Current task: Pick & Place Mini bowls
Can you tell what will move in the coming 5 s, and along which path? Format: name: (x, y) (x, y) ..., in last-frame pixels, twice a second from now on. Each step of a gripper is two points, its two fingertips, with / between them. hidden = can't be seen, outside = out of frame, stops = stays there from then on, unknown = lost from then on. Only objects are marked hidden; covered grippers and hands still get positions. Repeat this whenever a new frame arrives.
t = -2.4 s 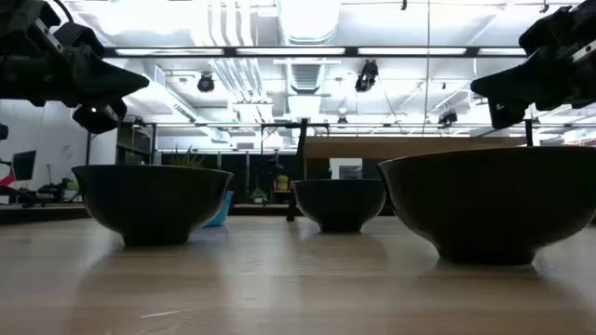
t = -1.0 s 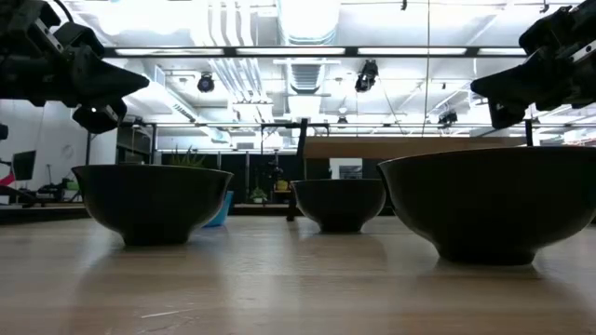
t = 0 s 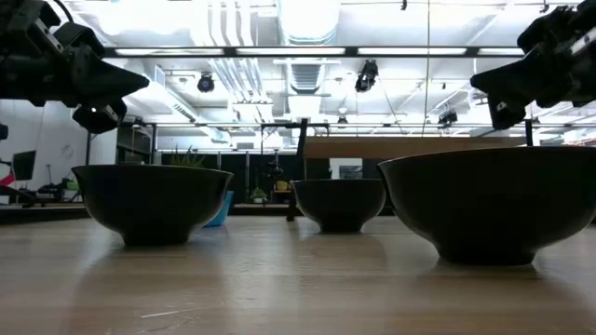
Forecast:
black mini bowl: (339, 205) (339, 205) (339, 205) (339, 205) (339, 205) (339, 205) (339, 205) (339, 205) (329, 196) (318, 185) (311, 160)
robot's right gripper: (472, 80)/(472, 81) (462, 61)/(462, 61) (461, 6)/(461, 7) (423, 47)/(423, 47) (370, 99)/(383, 113) (376, 147)/(393, 157) (391, 172)/(406, 178) (376, 182)/(391, 187) (366, 188)/(375, 192) (367, 188)/(368, 188) (344, 150)/(344, 150)

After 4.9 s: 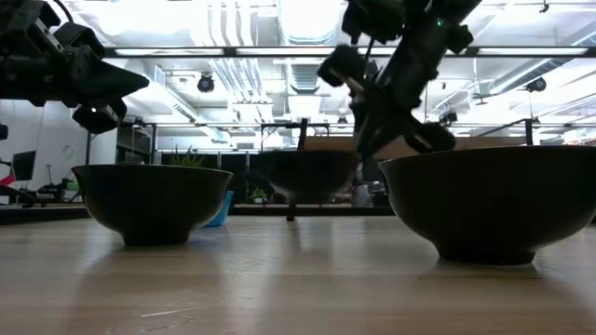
black mini bowl: (308, 176) (323, 97) (393, 76) (426, 97) (446, 112) (451, 123) stops
robot's right gripper: (349, 162)/(349, 162) (361, 100)/(362, 100) (426, 76)/(426, 76) (455, 86)/(455, 86) (476, 104)/(476, 104) (480, 114)/(480, 114) (475, 123)/(475, 123) (476, 121)/(476, 121) (475, 121)/(485, 124) (461, 97)/(474, 102) (440, 60)/(451, 67)

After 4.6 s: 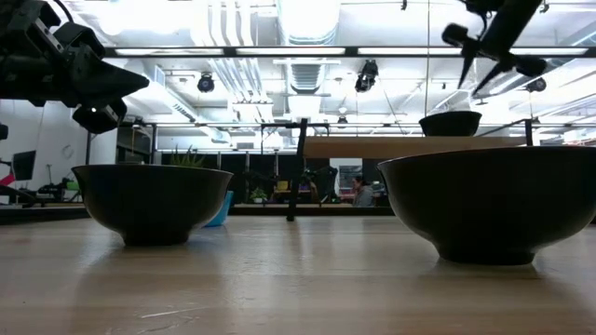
black mini bowl: (491, 204) (491, 204) (491, 204) (491, 204) (491, 204) (491, 204) (491, 204) (491, 204) (491, 204) (481, 203) (434, 119)
robot's right gripper: (457, 89)/(468, 95) (435, 54)/(445, 62) (419, 13)/(425, 27) outside/(397, 2) (390, 3)/(396, 25) (413, 79)/(419, 97) (442, 115)/(443, 129) (463, 159)/(463, 168) (456, 187)/(457, 193) (457, 186)/(457, 186) (448, 139)/(448, 139)

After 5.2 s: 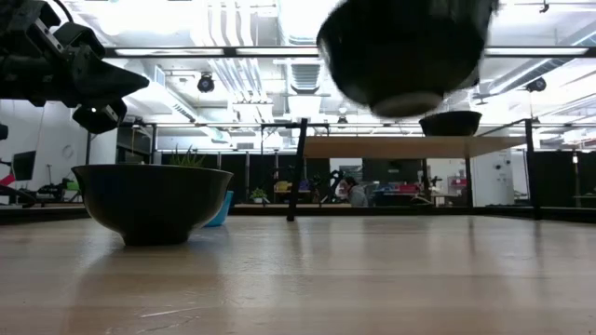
black mini bowl: (402, 54) (417, 18) (438, 30) (437, 63) (436, 89) (445, 107) (449, 112) (451, 118) stops
robot's right gripper: (425, 75)/(425, 75) (442, 14)/(442, 14) (472, 30)/(472, 30) (462, 58)/(463, 58) (461, 86)/(461, 86) (471, 101)/(472, 101) (475, 104)/(475, 104) (477, 111)/(477, 111) (473, 111)/(480, 112) (470, 104)/(484, 108) (466, 74)/(480, 81)

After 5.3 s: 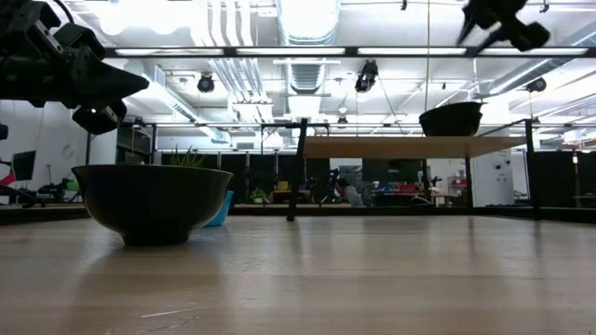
black mini bowl with patterned interior: (152, 204) (152, 204) (152, 204) (152, 204) (152, 204) (152, 204) (152, 204) (152, 204) (154, 204) (194, 146) (222, 64)
robot's left gripper: (140, 84)/(140, 84) (142, 82)/(142, 82) (144, 24)/(144, 24) outside (185, 46)/(188, 24) (180, 89)/(179, 67) (168, 148)/(169, 132) (158, 189)/(158, 179) (157, 190)/(157, 187) (190, 141)/(190, 140) (209, 45)/(209, 45)
robot's right gripper: (454, 50)/(466, 59) (398, 5)/(404, 18) (354, 35)/(361, 47) outside/(321, 5) outside outside outside outside outside outside outside

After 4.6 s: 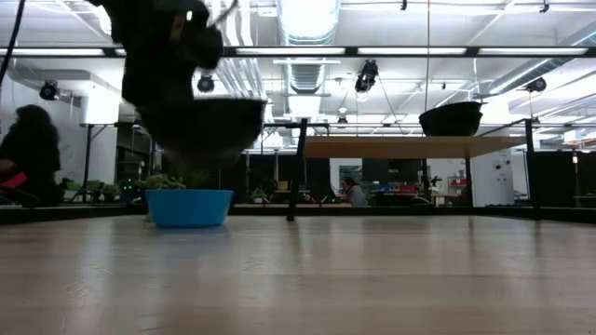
black mini bowl with patterned interior: (204, 132) (226, 47) (230, 40) (233, 32) (237, 24) (235, 21) (233, 18) (250, 43) (311, 65) (375, 57) (418, 66)
robot's left gripper: (197, 117)/(197, 116) (212, 33)/(212, 33) (214, 22)/(215, 22) (214, 20)/(214, 20) (221, 13)/(221, 13) (225, 9)/(225, 9) (228, 1)/outside outside stops
robot's right gripper: outside outside/(327, 11) outside/(280, 13) (267, 9)/(278, 20) (269, 16)/(279, 25) (272, 27)/(273, 28) (267, 27)/(267, 27) (283, 49)/(283, 49) (336, 61)/(336, 62) (396, 48)/(396, 48) (442, 56)/(442, 57)

